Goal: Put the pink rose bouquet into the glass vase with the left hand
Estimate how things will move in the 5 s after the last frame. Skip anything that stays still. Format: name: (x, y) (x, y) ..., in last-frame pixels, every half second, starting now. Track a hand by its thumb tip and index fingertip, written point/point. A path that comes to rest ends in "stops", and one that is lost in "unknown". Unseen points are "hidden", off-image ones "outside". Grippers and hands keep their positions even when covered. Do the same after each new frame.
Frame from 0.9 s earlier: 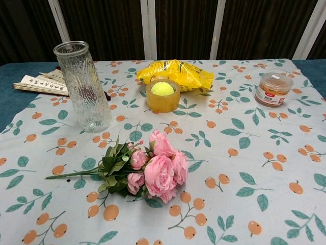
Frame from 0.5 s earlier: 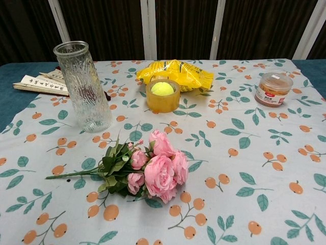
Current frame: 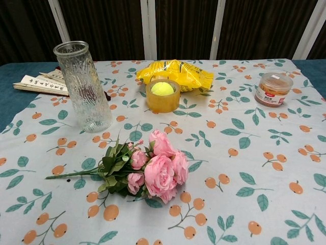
pink rose bouquet: (139, 168) (139, 168) (139, 168) (139, 168) (140, 164) (146, 145) (137, 70) (103, 17) (72, 5) (72, 10) (73, 10)
left robot hand: outside (8, 163)/(36, 102) (64, 172)/(87, 111) (120, 183)/(136, 124) (143, 188)/(153, 131) (148, 163)/(157, 115) (146, 78)/(152, 45) outside outside outside outside

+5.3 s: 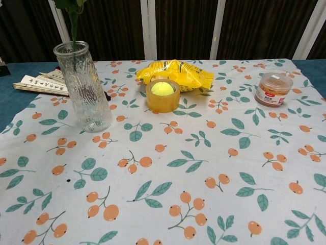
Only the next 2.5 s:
pink rose bouquet: (73, 9) (62, 17) (61, 24) (55, 25) (44, 27) (42, 29)
left robot hand: outside outside (63, 20)/(62, 4) (46, 15)/(48, 2) outside outside

